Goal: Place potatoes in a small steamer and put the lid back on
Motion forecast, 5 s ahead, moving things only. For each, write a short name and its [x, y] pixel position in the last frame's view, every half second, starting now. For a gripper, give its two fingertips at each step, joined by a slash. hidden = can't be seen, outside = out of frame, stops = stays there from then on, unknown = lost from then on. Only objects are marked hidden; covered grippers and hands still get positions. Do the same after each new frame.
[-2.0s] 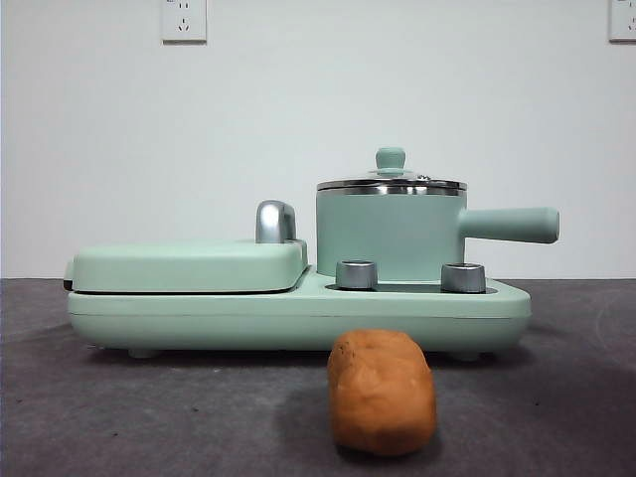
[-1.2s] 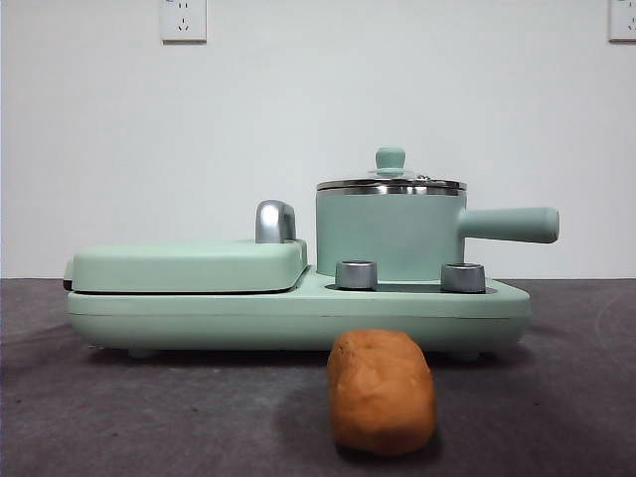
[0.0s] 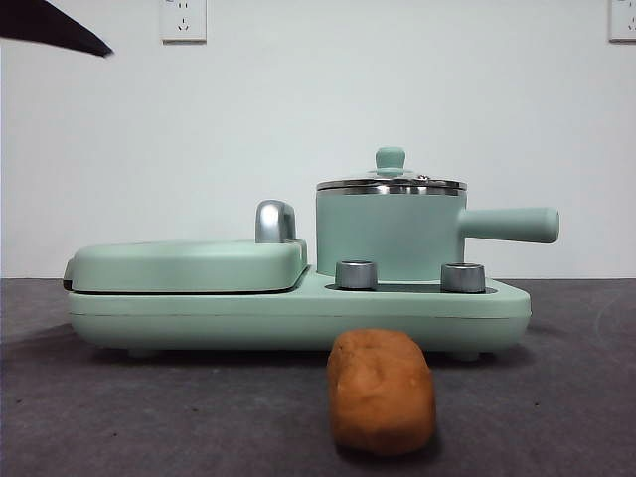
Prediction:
glass lid with green knob: [392, 176] [392, 176] [392, 176] [392, 176] [392, 176] [391, 171] [373, 118] [269, 50] [214, 26] [207, 29] [205, 30]
orange-brown potato: [382, 393] [382, 393] [382, 393] [382, 393] [382, 393] [382, 393] [382, 393] [382, 393] [382, 393] [384, 392] [388, 361]
left gripper: [112, 54]/[154, 0] [223, 83]/[276, 2] [326, 114]/[383, 63] [367, 159]/[425, 141] [373, 165]/[418, 158] [378, 162]/[411, 158] [363, 106]/[391, 99] [263, 33]/[289, 27] [209, 5]/[234, 0] [202, 8]/[226, 1] [200, 9]/[225, 2]
right gripper: outside outside outside outside outside outside outside [358, 133]/[477, 193] [324, 260]/[460, 295] [305, 391]/[441, 397] [333, 399]/[429, 380]

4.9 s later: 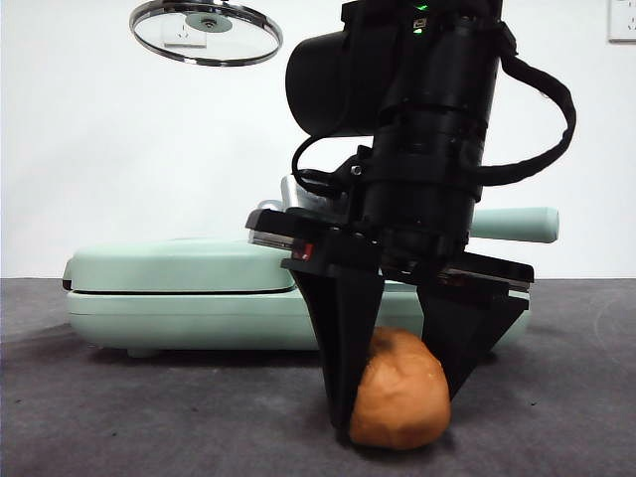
glass lid with green knob: [206, 30] [204, 31] [204, 32] [204, 32] [204, 33] [204, 33] [205, 34] [210, 35] [263, 24] [326, 62] [371, 111]
orange-brown potato: [396, 389] [356, 251] [368, 142] [393, 142] [399, 192] hidden hidden hidden hidden hidden hidden
left gripper: [201, 9]/[226, 2] [199, 10]/[224, 3] [199, 11]/[224, 4] [199, 11]/[224, 4] [199, 12]/[224, 5] [199, 12]/[224, 5] [200, 13]/[224, 6] [205, 13]/[229, 6] [256, 3]/[282, 1] [320, 42]/[347, 37] [361, 96]/[390, 89]
right gripper: [340, 429]/[438, 408] [307, 283]/[395, 270] [330, 162]/[394, 170] [363, 158]/[409, 168] [375, 204]/[415, 206] [362, 200]/[421, 206] [351, 123]/[418, 144] [410, 7]/[488, 32] outside outside outside

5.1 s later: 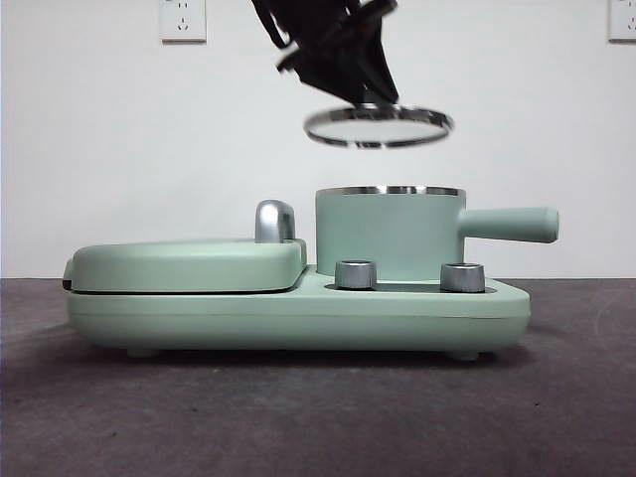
glass lid with green knob: [379, 121] [385, 152] [389, 157] [389, 172] stops
left gripper: [368, 107]/[397, 100] [375, 140]/[405, 134] [378, 145]/[408, 140] [378, 163]/[408, 157] [380, 166]/[410, 160] [381, 166]/[411, 161] [380, 169]/[410, 163] [326, 135]/[385, 95] [219, 72]/[285, 6] [151, 12]/[219, 0] outside

